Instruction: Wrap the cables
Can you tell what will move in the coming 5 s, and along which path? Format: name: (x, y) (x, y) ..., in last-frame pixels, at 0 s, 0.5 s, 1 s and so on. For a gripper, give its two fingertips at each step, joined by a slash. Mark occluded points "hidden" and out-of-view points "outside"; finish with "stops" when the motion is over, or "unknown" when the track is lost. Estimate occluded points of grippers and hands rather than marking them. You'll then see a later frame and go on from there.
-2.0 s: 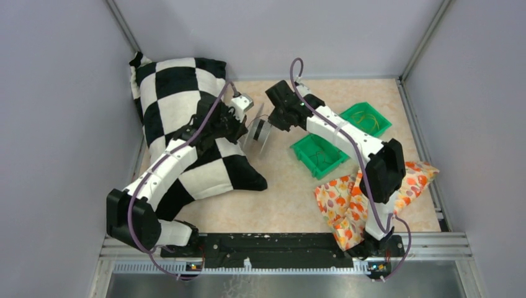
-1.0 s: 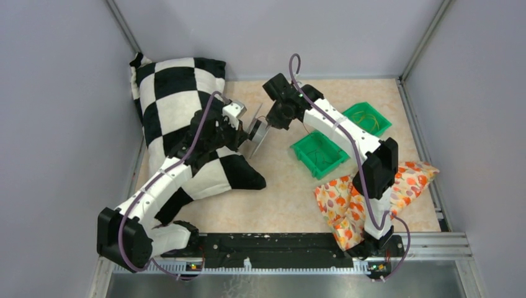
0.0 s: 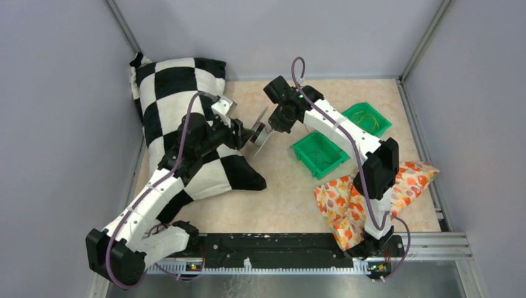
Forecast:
grey plastic spool: (260, 132) (260, 132) (260, 132) (260, 132) (260, 135) (261, 140) (260, 132) (255, 111) (249, 97) (247, 93) (246, 87)
thin red cable: (299, 126) (299, 126) (299, 126) (299, 126) (299, 126) (301, 129) (296, 123) (284, 119) (275, 114) stops
robot's left gripper: (243, 124)/(254, 132) (239, 124)/(257, 132) (242, 126)/(257, 133) (244, 129)/(253, 133) (250, 135)/(250, 135) (251, 137)/(251, 137) (246, 131)/(246, 131) (236, 104)/(236, 104) (229, 95)/(229, 95) (228, 93)/(228, 93) (227, 89)/(227, 89)
robot's right gripper: (274, 128)/(275, 128) (274, 128)/(274, 128) (274, 128)/(274, 129) (274, 128)/(274, 129) (273, 129)/(273, 129) (264, 118)/(283, 130) (303, 117)/(321, 120) (294, 128)/(312, 119) (278, 136)/(292, 124) (279, 137)/(293, 126) (283, 135)/(285, 134)

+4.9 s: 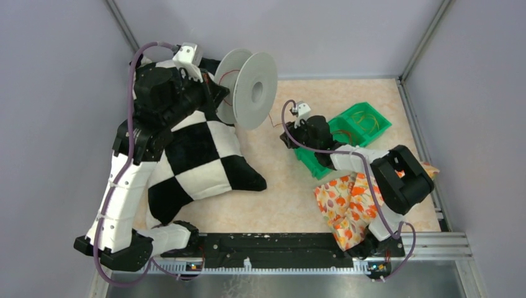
grey plastic spool: (247, 89) (238, 77) (229, 75) (229, 81) (246, 104) (255, 136) (261, 140) (268, 137) (257, 115) (242, 82) (235, 71)
thin red cable: (273, 116) (268, 118) (260, 125) (258, 131) (273, 129) (291, 120) (297, 122) (299, 127) (292, 120) (283, 107) (279, 101)
robot's left gripper: (227, 89)/(227, 89) (224, 76)/(224, 76) (216, 85)/(216, 85) (210, 85)/(210, 85) (237, 102)/(237, 102) (243, 134)/(243, 134) (245, 140)/(245, 140) (251, 127)/(251, 127) (242, 107)/(242, 107) (217, 71)/(217, 71) (214, 67)/(214, 67)
robot's right gripper: (281, 136)/(286, 133) (286, 138)/(286, 138) (264, 164)/(264, 164) (262, 170)/(262, 170) (251, 136)/(251, 136) (263, 104)/(263, 104) (287, 119)/(287, 118) (288, 136)/(292, 132) (290, 142)/(299, 133) (304, 144)/(318, 133) (305, 141)/(321, 133)

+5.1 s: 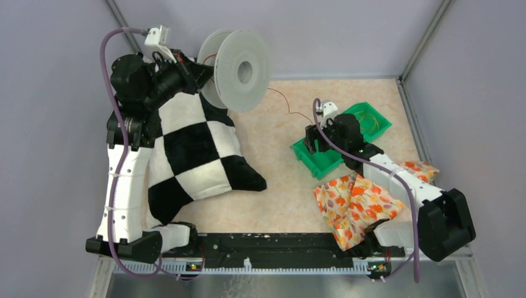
grey plastic spool: (235, 71) (223, 63) (216, 67) (234, 84) (256, 116) (265, 141) (269, 149) (270, 123) (255, 97) (246, 100) (231, 107)
thin red cable: (279, 100) (271, 99) (258, 116) (241, 137) (264, 119) (282, 125) (284, 123) (287, 122) (277, 123) (257, 136) (240, 130)
robot's left gripper: (214, 67)/(214, 67) (204, 64)/(204, 64) (201, 69)/(201, 69) (216, 80)/(216, 80) (247, 108)/(247, 108) (255, 133)/(255, 133) (258, 136)/(258, 136) (253, 113)/(253, 113) (235, 91)/(235, 91) (226, 108)/(226, 108) (214, 113)/(214, 113)
robot's right gripper: (304, 140)/(319, 133) (305, 140)/(305, 140) (290, 174)/(290, 174) (253, 159)/(253, 159) (265, 116)/(265, 116) (285, 102)/(285, 102) (298, 120)/(298, 120) (305, 132)/(305, 132) (293, 138)/(293, 138) (265, 143)/(265, 143) (241, 147)/(241, 147)

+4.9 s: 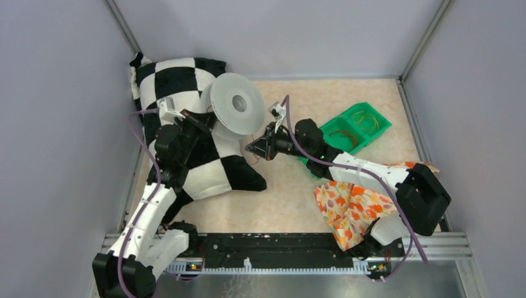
grey plastic spool: (233, 106) (223, 108) (221, 105) (224, 106) (228, 111) (220, 95) (207, 55) (203, 47) (202, 49) (206, 65) (208, 77)
thin red cable: (242, 130) (229, 127) (227, 125) (228, 125) (227, 124) (221, 106) (215, 73) (212, 68) (209, 70) (210, 87) (215, 105)
robot's left gripper: (215, 112)/(215, 112) (209, 117)/(209, 117) (204, 107)/(204, 107) (209, 112)/(209, 112) (214, 115)/(214, 115) (204, 95)/(204, 95) (185, 57)/(185, 57) (181, 53)/(181, 53) (179, 53)/(179, 53) (190, 74)/(190, 74) (192, 77)/(192, 77)
robot's right gripper: (245, 148)/(245, 148) (233, 151)/(236, 146) (232, 152)/(234, 146) (229, 146)/(230, 140) (221, 139)/(222, 134) (238, 134)/(241, 124) (262, 137)/(275, 124) (243, 132)/(257, 119) (237, 115)/(237, 115) (227, 154)/(227, 154) (229, 188)/(229, 188)

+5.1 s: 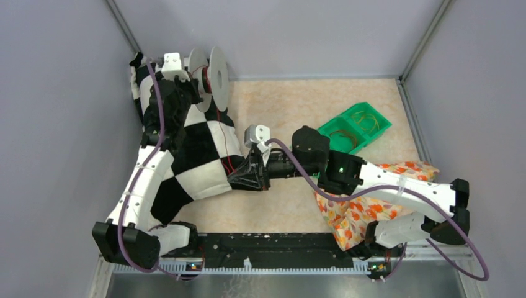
grey plastic spool: (209, 79) (250, 117) (259, 146) (266, 145) (270, 125) (261, 109) (246, 114) (249, 119) (250, 125) (254, 131) (255, 140)
thin red cable: (216, 109) (241, 119) (252, 132) (266, 134) (271, 126) (263, 124) (245, 123) (247, 121) (247, 124) (252, 128) (254, 139)
robot's left gripper: (196, 80)/(196, 80) (236, 110)/(236, 110) (246, 138)/(246, 138) (252, 133)/(252, 133) (258, 114)/(258, 114) (243, 110)/(243, 110) (230, 116)/(230, 116) (236, 120)/(236, 120) (237, 123)/(237, 123) (240, 125)/(240, 125) (245, 130)/(245, 130)
robot's right gripper: (227, 179)/(227, 179) (235, 132)/(235, 132) (278, 111)/(278, 111) (303, 135)/(303, 135) (293, 157)/(293, 157) (274, 147)/(274, 147) (254, 143)/(254, 143) (242, 137)/(242, 137) (242, 130)/(243, 130) (241, 129)/(241, 129) (244, 145)/(244, 145)

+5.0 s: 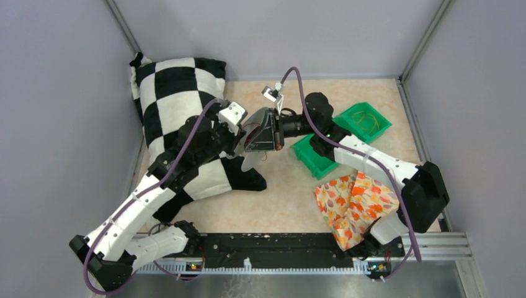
grey plastic spool: (255, 140) (257, 150) (257, 153) (259, 162) (266, 177) (271, 178) (276, 171) (272, 167) (270, 163) (270, 160) (271, 154)
thin red cable: (254, 139) (258, 150) (259, 153) (261, 160) (268, 173) (273, 172) (276, 165) (272, 160) (270, 156) (270, 153) (270, 147)
robot's left gripper: (245, 132)/(245, 132) (253, 141)/(253, 141) (251, 144)/(251, 144) (254, 160)/(254, 160) (259, 167)/(259, 167) (267, 169)/(267, 169) (267, 155)/(267, 155) (263, 150)/(263, 150) (261, 145)/(261, 145) (259, 143)/(259, 143) (261, 134)/(261, 134)
robot's right gripper: (245, 148)/(245, 148) (257, 162)/(257, 162) (263, 168)/(262, 167) (266, 162)/(266, 162) (278, 166)/(278, 166) (287, 174)/(287, 174) (285, 166)/(285, 165) (285, 165)/(285, 160) (288, 170)/(288, 164) (295, 170)/(296, 161) (313, 159)/(323, 141)

